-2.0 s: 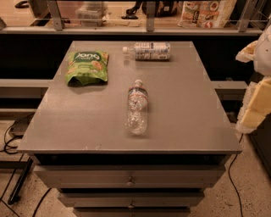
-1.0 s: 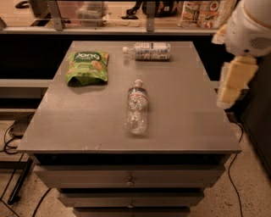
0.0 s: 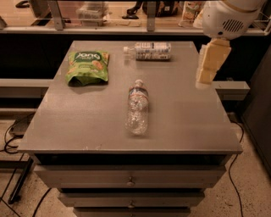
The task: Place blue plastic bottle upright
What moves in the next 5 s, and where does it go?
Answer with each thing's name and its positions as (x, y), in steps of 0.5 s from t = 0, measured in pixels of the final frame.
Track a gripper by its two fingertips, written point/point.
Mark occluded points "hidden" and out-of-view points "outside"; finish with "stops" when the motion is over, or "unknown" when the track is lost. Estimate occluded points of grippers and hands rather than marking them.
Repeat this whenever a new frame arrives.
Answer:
robot gripper with yellow fingers: (202, 86)/(195, 25) (187, 75)/(181, 17) (174, 65)/(167, 11) (162, 62)/(156, 13) (157, 60)/(152, 15) (154, 60)/(151, 18) (150, 62)/(149, 22) (149, 64)/(148, 26) (149, 66)/(148, 30) (150, 68)/(148, 34) (149, 71)/(147, 37)

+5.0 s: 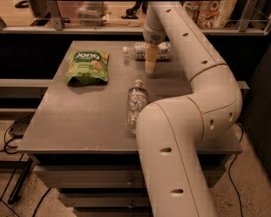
plastic bottle with blue-white label: (148, 51) (148, 51) (148, 51) (148, 51) (148, 51) (147, 54) (146, 57) (146, 51) (147, 34) (148, 18) (147, 18)
robot gripper with yellow fingers: (149, 71)/(147, 37) (149, 70)/(148, 36) (149, 69)/(148, 36) (148, 70)/(147, 37) (147, 74)/(147, 41) (147, 71)/(147, 44) (147, 66)/(147, 51) (147, 60)/(147, 46) (148, 45)/(148, 29) (148, 30)/(149, 15) (148, 30)/(149, 14)

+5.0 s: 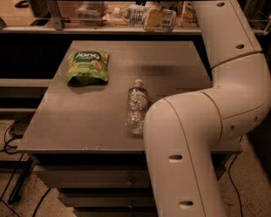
plastic bottle with blue-white label: (147, 18) (151, 19) (156, 22) (164, 29) (176, 40) (178, 39) (182, 36) (186, 35) (188, 36) (185, 39) (185, 41)
robot gripper with yellow fingers: (148, 30)/(149, 14) (150, 31)/(153, 15) (154, 33)/(158, 17) (161, 38)/(165, 24) (172, 50)/(175, 35) (174, 49)/(177, 34) (179, 47)/(181, 32) (182, 46)/(184, 31) (184, 48)/(186, 34) (181, 51)/(184, 37) (180, 54)/(184, 40)

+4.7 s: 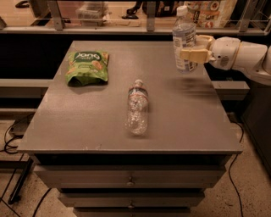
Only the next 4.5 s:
plastic bottle with blue-white label: (185, 41) (185, 41) (187, 41) (191, 42) (193, 45) (192, 51) (192, 56) stops
robot gripper with yellow fingers: (180, 54)/(183, 39) (180, 55)/(184, 40) (183, 55)/(187, 41) (185, 56)/(190, 42) (187, 59)/(191, 46) (187, 64)/(191, 50) (187, 68)/(191, 55) (187, 70)/(191, 57) (186, 71)/(191, 58) (186, 72)/(191, 59)

